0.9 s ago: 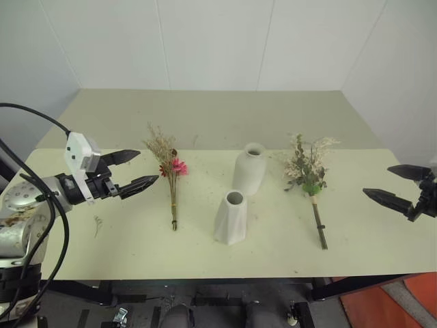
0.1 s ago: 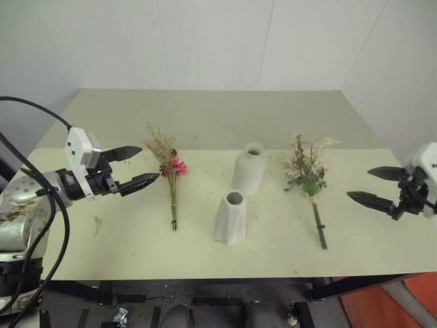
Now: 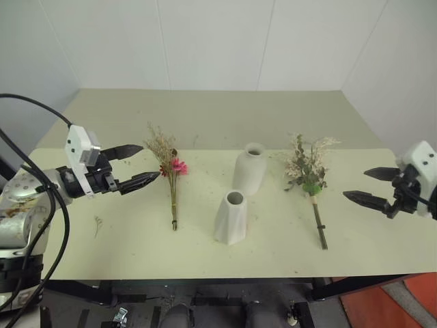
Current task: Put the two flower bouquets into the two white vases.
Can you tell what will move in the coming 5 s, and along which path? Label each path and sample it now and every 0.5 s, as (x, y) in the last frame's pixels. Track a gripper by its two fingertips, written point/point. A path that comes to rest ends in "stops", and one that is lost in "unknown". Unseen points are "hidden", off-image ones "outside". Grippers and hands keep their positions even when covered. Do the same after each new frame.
pale pink rose bouquet with green leaves: (310, 180) (311, 180) (311, 180) (311, 178) (327, 87) (299, 41) (283, 52) (257, 81) (248, 97) stops
left gripper: (144, 148)/(160, 173) (157, 146)/(168, 174) (170, 145)/(175, 175) (173, 144)/(177, 176) (171, 143)/(176, 174) (173, 142)/(178, 173) (173, 141)/(179, 173) (172, 143)/(178, 174) (163, 160)/(174, 184) (158, 176)/(171, 191) (161, 178)/(168, 188)
right gripper: (363, 173)/(343, 193) (342, 179)/(326, 197) (320, 186)/(309, 202) (313, 192)/(309, 199) (307, 123)/(304, 126) (277, 77)/(274, 80) (262, 94)/(258, 97) (266, 121)/(250, 130) (291, 137)/(271, 156) (310, 145)/(294, 174) (312, 154)/(302, 186)

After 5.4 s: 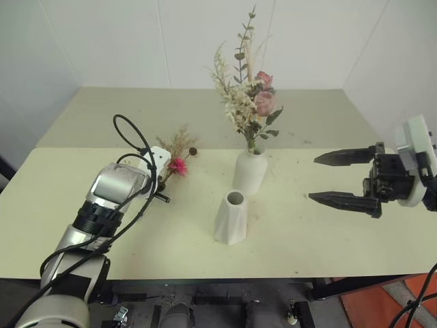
bright pink daisy bouquet with dried grass: (169, 171) (148, 95) (190, 46) (232, 65) (259, 89) (259, 88) (259, 88) (263, 96) (258, 126) (246, 159) (246, 160)
left gripper: (164, 179)/(165, 185) (153, 130)/(156, 134) (201, 95)/(205, 99) (238, 117)/(241, 121) (260, 140)/(264, 144) (261, 138)/(265, 142) (263, 136)/(267, 139) (261, 147)/(265, 150) (240, 163)/(245, 175) (186, 170)/(191, 195) (141, 164)/(147, 193)
right gripper: (313, 161)/(308, 195) (318, 176)/(316, 211) (325, 186)/(327, 222) (328, 190)/(330, 226) (329, 191)/(329, 228) (329, 191)/(329, 228) (330, 191)/(329, 228) (329, 192)/(329, 229) (329, 194)/(328, 230) (328, 196)/(328, 231) (327, 194)/(325, 228)

